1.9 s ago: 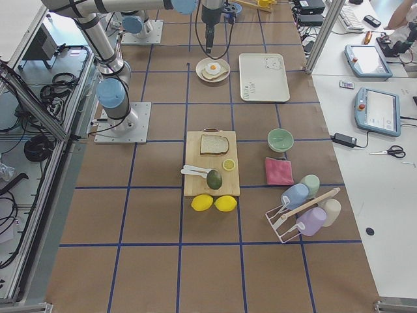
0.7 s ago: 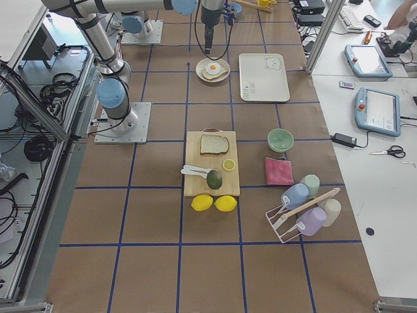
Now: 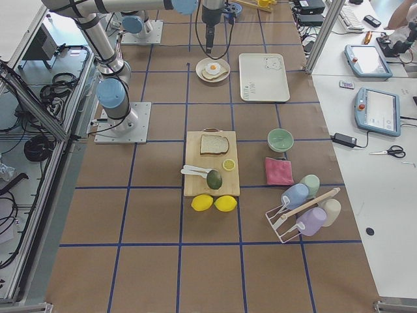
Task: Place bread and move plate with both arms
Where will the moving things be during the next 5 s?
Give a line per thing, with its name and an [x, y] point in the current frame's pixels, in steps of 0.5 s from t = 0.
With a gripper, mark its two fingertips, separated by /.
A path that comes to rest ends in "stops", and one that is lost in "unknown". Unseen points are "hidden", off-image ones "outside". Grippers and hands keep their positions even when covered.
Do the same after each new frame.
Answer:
robot's right gripper: [209, 41]/[208, 53] [210, 40]/[209, 53] [210, 41]/[209, 53] [213, 46]/[212, 58] [221, 66]/[219, 78] [225, 95]/[220, 105] [226, 118]/[221, 127] [226, 130]/[221, 138] [225, 134]/[221, 142] [223, 138]/[221, 141] [221, 136]/[221, 137]

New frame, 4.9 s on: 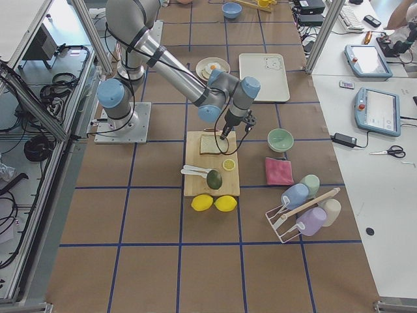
slice of bread: [214, 144] [215, 133] [218, 95] [217, 68] [211, 61] [208, 59] [210, 64] stops
robot's left gripper: outside outside outside outside outside outside outside outside outside outside [222, 16]/[223, 24]
robot's right gripper: [222, 138]/[222, 139] [222, 121]/[222, 122] [230, 81]/[230, 82] [222, 51]/[221, 51] [215, 45]/[215, 46] [215, 51]/[214, 51] [217, 53]/[215, 56] [227, 47]/[220, 54] [232, 38]/[227, 49] [225, 35]/[224, 47] [222, 34]/[224, 46]

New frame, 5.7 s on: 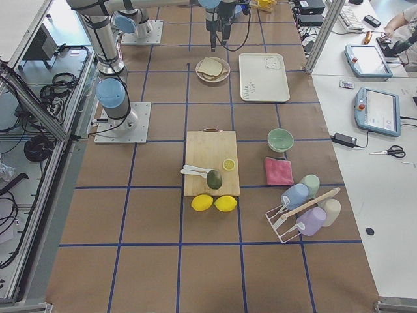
slice of bread: [210, 67] [211, 67] [212, 66] [214, 66] [222, 67] [233, 64] [246, 63] [257, 63] [257, 67] [257, 71] [257, 72]
round cream plate with food: [213, 70] [214, 69] [214, 68] [215, 68] [222, 68] [233, 64] [246, 63] [257, 63] [257, 68] [258, 72] [258, 74]
robot's left gripper: [214, 43]/[214, 51] [214, 51]/[214, 59] [215, 57]/[215, 61] [216, 58]/[216, 59] [223, 55]/[223, 55] [234, 51]/[234, 52] [248, 49]/[249, 49] [255, 56]/[255, 56] [255, 61]/[255, 61] [254, 58]/[255, 60] [247, 37]/[251, 43]
robot's right gripper: [220, 32]/[223, 44] [222, 35]/[224, 48] [224, 37]/[227, 50] [225, 44]/[228, 57] [223, 46]/[226, 60] [224, 47]/[227, 60] [227, 46]/[228, 59] stops

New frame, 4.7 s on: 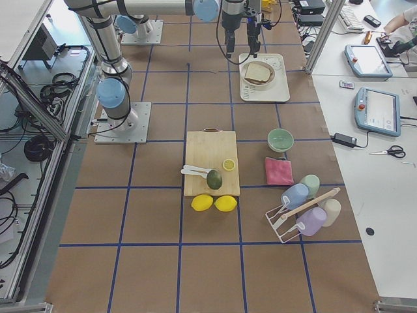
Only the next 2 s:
robot's left gripper: [252, 52]/[255, 55] [241, 25]/[246, 31] outside/[230, 6] outside outside

